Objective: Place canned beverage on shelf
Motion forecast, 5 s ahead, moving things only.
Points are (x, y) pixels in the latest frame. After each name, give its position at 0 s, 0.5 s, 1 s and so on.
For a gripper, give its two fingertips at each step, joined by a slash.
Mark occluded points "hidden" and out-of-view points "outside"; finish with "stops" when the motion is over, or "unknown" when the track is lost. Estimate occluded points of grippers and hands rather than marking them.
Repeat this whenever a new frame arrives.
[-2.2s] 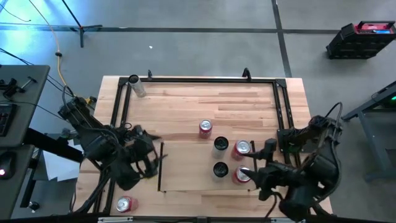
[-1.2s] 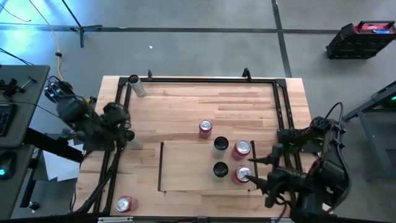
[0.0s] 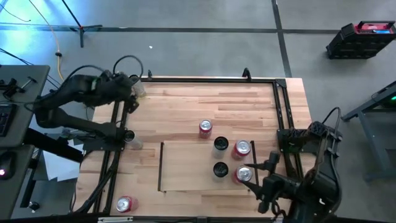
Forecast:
robot's left gripper: (126, 82)/(137, 94) (125, 69)/(137, 77) (128, 68)/(141, 69) (126, 73)/(139, 73) (126, 76)/(139, 74) (128, 77)/(140, 74) (128, 79)/(140, 76) (129, 82)/(141, 79) (129, 80)/(141, 77) (131, 81)/(141, 78) (133, 81)/(143, 80)
robot's right gripper: (240, 179)/(244, 165) (242, 185)/(245, 170) (244, 195)/(246, 180) (245, 202)/(247, 188) (250, 208)/(251, 193) (250, 211)/(251, 197) stops

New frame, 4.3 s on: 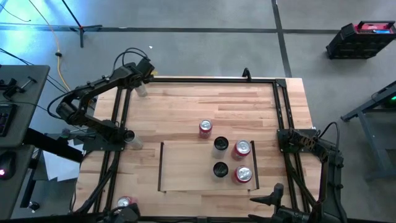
silver can with black top: (139, 86) (139, 87) (143, 96) (148, 107) hidden hidden hidden hidden hidden hidden (153, 126)
robot's left gripper: (130, 81)/(141, 79) (133, 81)/(143, 80) (134, 84)/(144, 85) (143, 101)/(152, 105) (143, 112)/(152, 117) (143, 117)/(152, 122) (147, 119)/(156, 125) (146, 119)/(155, 123) (145, 118)/(156, 123) (147, 117)/(158, 122) (150, 109)/(161, 116)

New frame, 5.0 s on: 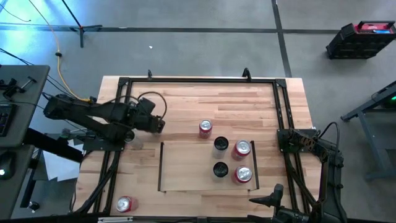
robot's left gripper: (150, 109)/(161, 116) (178, 101)/(184, 112) (187, 95)/(192, 105) (200, 98)/(204, 109) (205, 106)/(207, 118) (208, 110)/(207, 123) (209, 114)/(207, 126) stops
robot's right gripper: (248, 214)/(249, 200) (251, 206)/(253, 190) (251, 174)/(256, 159) (258, 129)/(264, 115) (253, 139)/(257, 124) (246, 149)/(251, 135) stops

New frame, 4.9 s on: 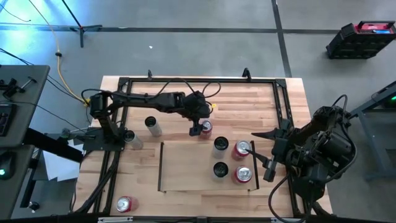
red soda can: (205, 129) (205, 129) (205, 129) (205, 129) (207, 129) (206, 129) (194, 122) (184, 130) (185, 148) (192, 152) (196, 151)
robot's left gripper: (208, 116)/(207, 128) (207, 116)/(206, 129) (208, 118)/(207, 130) (208, 120)/(207, 132) (209, 121)/(208, 134) (208, 121)/(207, 132) (200, 111)/(199, 123) (185, 120)/(182, 133) (187, 139)/(183, 154) (197, 140)/(193, 154) (201, 138)/(197, 152)

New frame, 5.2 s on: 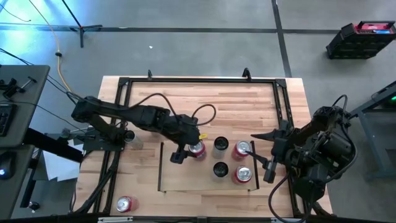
robot's left gripper: (202, 141)/(197, 154) (203, 142)/(198, 155) (203, 141)/(198, 156) (204, 140)/(198, 156) (206, 142)/(199, 158) (192, 133)/(187, 151) (183, 135)/(180, 152) (190, 125)/(189, 142) (193, 127)/(191, 143) (181, 134)/(178, 152) (155, 198)/(139, 217)
robot's right gripper: (245, 150)/(250, 136) (245, 152)/(250, 138) (245, 152)/(250, 138) (245, 152)/(250, 138) (246, 152)/(250, 138) (245, 155)/(249, 141) (244, 155)/(248, 141) (244, 156)/(248, 142) (244, 156)/(248, 142) (244, 155)/(248, 142) (237, 165)/(241, 149)

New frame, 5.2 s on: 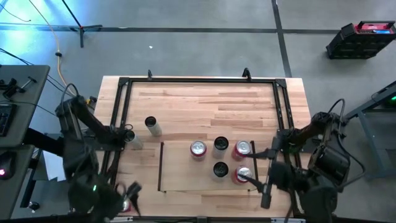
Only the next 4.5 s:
robot's left gripper: (142, 218)/outside outside (133, 213)/outside (133, 203)/(126, 222) (127, 194)/(122, 213) (128, 194)/(122, 214) (125, 194)/(122, 213) (126, 193)/(124, 211) (126, 193)/(123, 212) (130, 189)/(128, 207)
robot's right gripper: (236, 171)/(239, 155) (235, 190)/(237, 173) (232, 207)/(232, 189) (222, 212)/(222, 193) (211, 203)/(213, 185) (208, 201)/(210, 183) stops

